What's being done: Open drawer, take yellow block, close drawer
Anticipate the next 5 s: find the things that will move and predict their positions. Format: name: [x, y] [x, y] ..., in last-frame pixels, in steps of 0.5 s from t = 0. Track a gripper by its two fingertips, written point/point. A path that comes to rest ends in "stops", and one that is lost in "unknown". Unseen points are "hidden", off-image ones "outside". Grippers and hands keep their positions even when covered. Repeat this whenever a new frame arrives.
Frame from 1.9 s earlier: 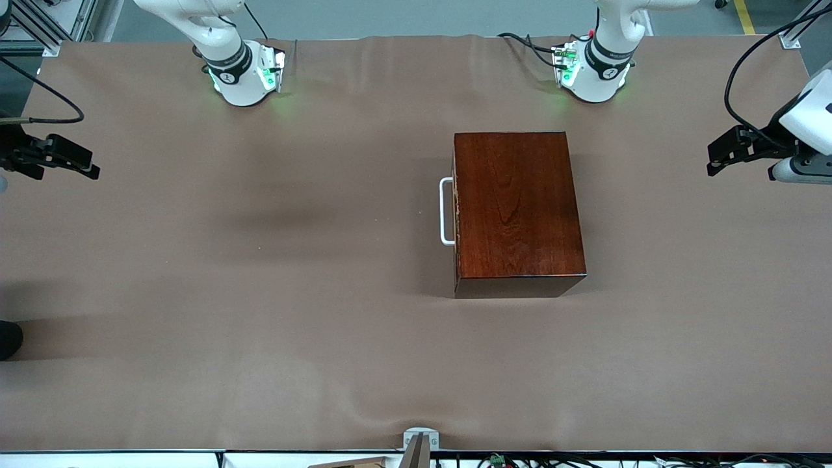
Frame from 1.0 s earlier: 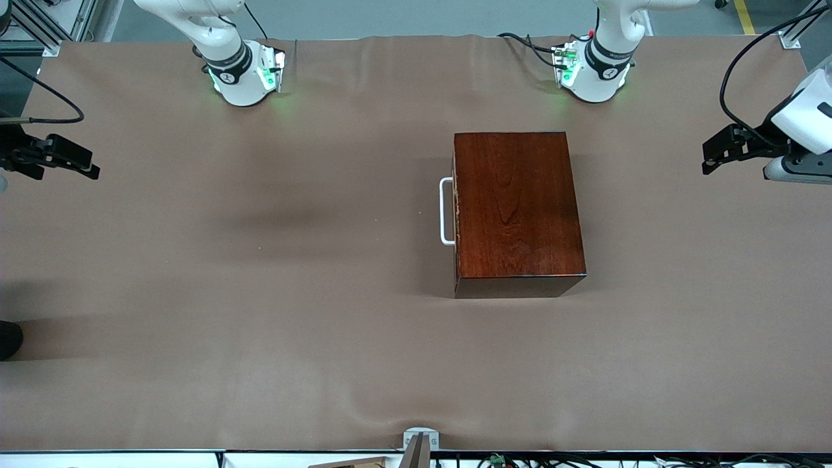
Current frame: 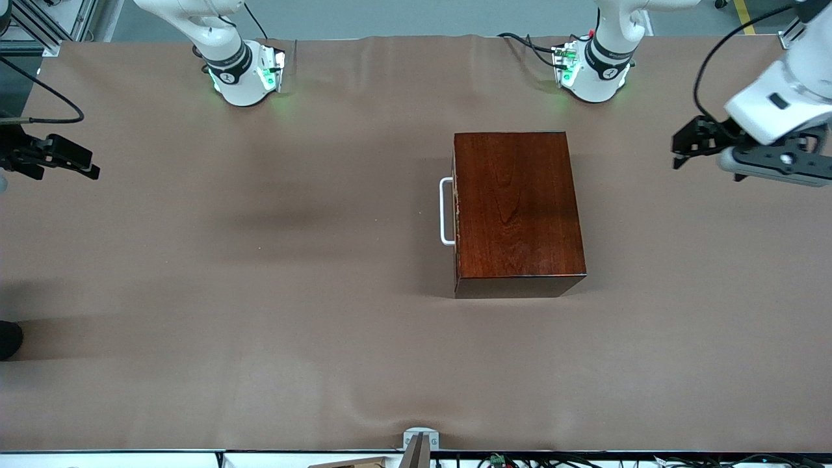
wooden drawer with white handle: [507, 212] [507, 212] [507, 212] [507, 212] [507, 212] [507, 212] [507, 212] [505, 212] [504, 212] [495, 212] [483, 213]
robot's left gripper: [677, 166]/[734, 176] [579, 183]/[631, 181] [459, 190]/[506, 179] [403, 194]/[443, 184] [408, 209]/[444, 198] [410, 211]/[445, 200] [409, 209]/[444, 200] [411, 211]/[445, 202] [408, 218]/[442, 209] [395, 222]/[430, 215] [383, 223]/[418, 216]
robot's right gripper: [44, 175]/[96, 174] [44, 175]/[96, 174] [44, 175]/[96, 174] [44, 175]/[96, 174] [44, 175]/[96, 174] [44, 175]/[96, 174] [44, 175]/[96, 175] [44, 175]/[96, 175] [47, 177]/[98, 177] [50, 188]/[101, 187] [48, 194]/[99, 194]

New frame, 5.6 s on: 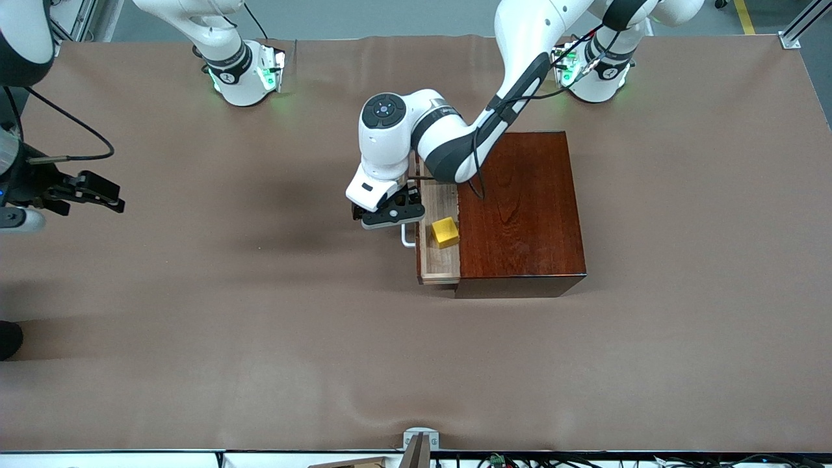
wooden drawer with white handle: [469, 213] [465, 213] [464, 213] [464, 213] [463, 213] [460, 212] [460, 212] [452, 212] stops
yellow block: [445, 231] [442, 233] [441, 233] [441, 233] [440, 232] [438, 230] [437, 230] [429, 230] [425, 231] stops
robot's left gripper: [368, 223]/[404, 217] [363, 223]/[400, 217] [363, 223]/[400, 217] [364, 223]/[401, 217] [365, 222]/[401, 217] [362, 219]/[398, 215] [361, 220]/[397, 216] [352, 219]/[388, 215] [345, 218]/[382, 215] [353, 210]/[391, 206] [403, 177]/[449, 173]
robot's right gripper: [71, 211]/[121, 208] [112, 230]/[161, 224] [161, 257]/[207, 248] [169, 269]/[212, 261] [172, 272]/[212, 268] [177, 269]/[216, 271] [182, 266]/[219, 272] [189, 263]/[224, 273] [198, 256]/[231, 270] stops

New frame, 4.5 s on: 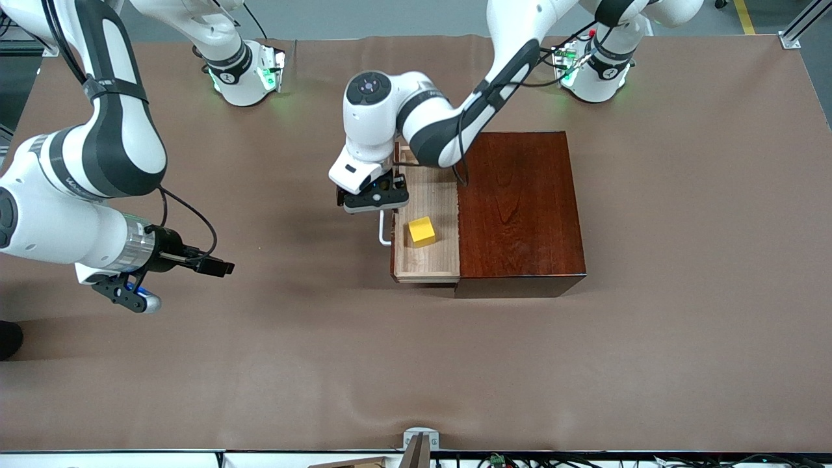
robot's left gripper: [353, 211]/[390, 207] [397, 179]/[443, 175] [569, 152]/[625, 158] [703, 154]/[761, 164] [711, 186]/[768, 189] [712, 190]/[768, 190] [710, 190]/[767, 190] [694, 188]/[751, 190] [701, 189]/[758, 189] [701, 189]/[758, 189] [694, 193]/[750, 193]
robot's right gripper: [197, 253]/[230, 268] [195, 255]/[227, 270] [224, 247]/[252, 267] [299, 213]/[325, 243] [366, 186]/[383, 222] [401, 197]/[409, 234] [406, 207]/[413, 244] [412, 208]/[419, 244] [418, 207]/[425, 242] [420, 216]/[425, 236] [421, 218]/[427, 238]

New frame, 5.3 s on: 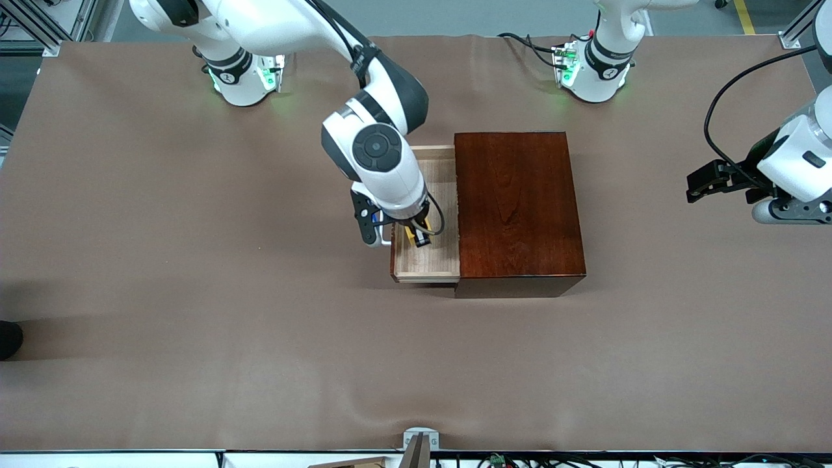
yellow block: [417, 231] [390, 224] [318, 237] [247, 263] [205, 277] [173, 288] stops
robot's left gripper: [691, 198]/[746, 199] [690, 198]/[745, 199] [684, 197]/[739, 199] [625, 201]/[674, 209] [521, 207]/[564, 228] [436, 188]/[466, 220] [378, 169]/[393, 202] [371, 180]/[376, 214] [377, 191]/[379, 224] [386, 200]/[389, 233] [395, 198]/[397, 232]
robot's right gripper: [418, 217]/[425, 238] [394, 206]/[406, 226] [309, 228]/[329, 243] [230, 257]/[252, 266] [175, 280]/[197, 283] [159, 285]/[180, 288] [163, 293]/[183, 295] [162, 290]/[182, 291] [158, 289]/[188, 292] [137, 283]/[174, 286] [113, 242]/[157, 243]

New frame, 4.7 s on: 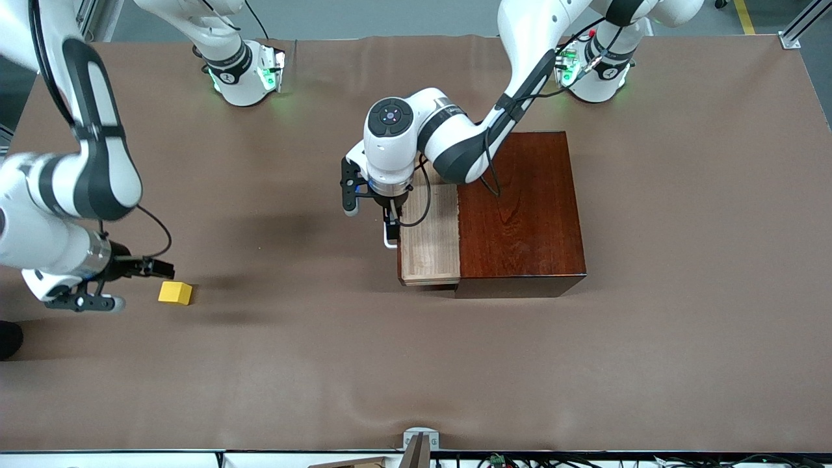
wooden drawer with white handle: [452, 213] [460, 212] [465, 211] [486, 211] [504, 212] stops
robot's left gripper: [388, 200]/[391, 234] [398, 195]/[400, 229] [410, 185]/[408, 218] [424, 185]/[423, 219] [445, 193]/[444, 228] [449, 192]/[449, 228] [440, 208]/[443, 244] [449, 210]/[466, 248] [550, 221]/[586, 261] [607, 243]/[649, 279] [653, 247]/[697, 286]
robot's right gripper: [131, 272]/[170, 274] [92, 222]/[138, 222] [37, 163]/[89, 166] [42, 162]/[93, 166] [40, 163]/[92, 168] [39, 163]/[90, 168] stops

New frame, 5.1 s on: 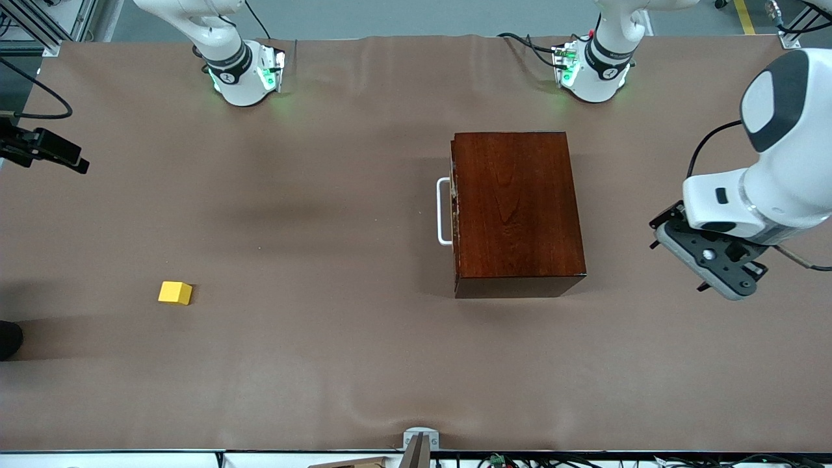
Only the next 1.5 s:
robot's left gripper: [656, 247]/[701, 286] [711, 218]/[767, 245] [716, 207]/[773, 213] [723, 207]/[780, 208]

